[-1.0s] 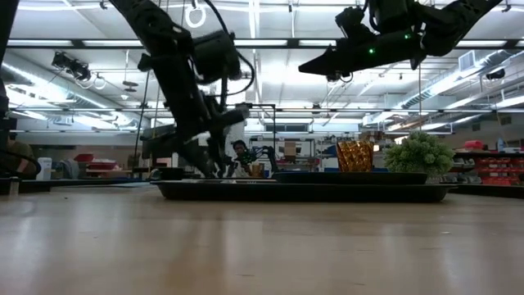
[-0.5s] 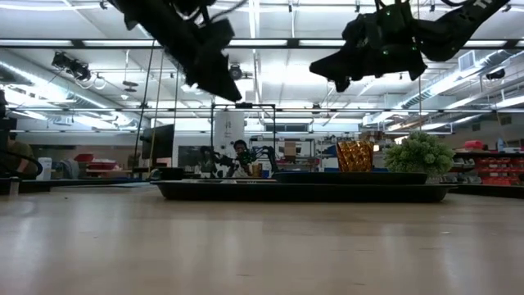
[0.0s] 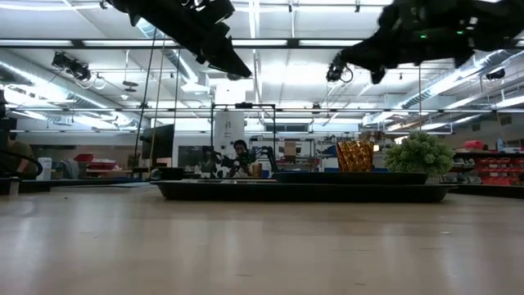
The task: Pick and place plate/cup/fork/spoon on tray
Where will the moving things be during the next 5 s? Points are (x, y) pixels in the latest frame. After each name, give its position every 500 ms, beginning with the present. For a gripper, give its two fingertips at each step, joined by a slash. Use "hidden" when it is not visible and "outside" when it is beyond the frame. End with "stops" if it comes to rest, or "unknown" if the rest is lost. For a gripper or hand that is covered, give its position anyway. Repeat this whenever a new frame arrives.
robot's left gripper: (247, 72)/(250, 72) (238, 43)/(239, 40) (189, 28)/(188, 22) (148, 14)/(144, 5) (133, 28)/(128, 19) (124, 19)/(117, 10) stops
robot's right gripper: (338, 54)/(337, 56) (377, 50)/(376, 53) (388, 55)/(387, 58) (388, 71)/(387, 75) stops

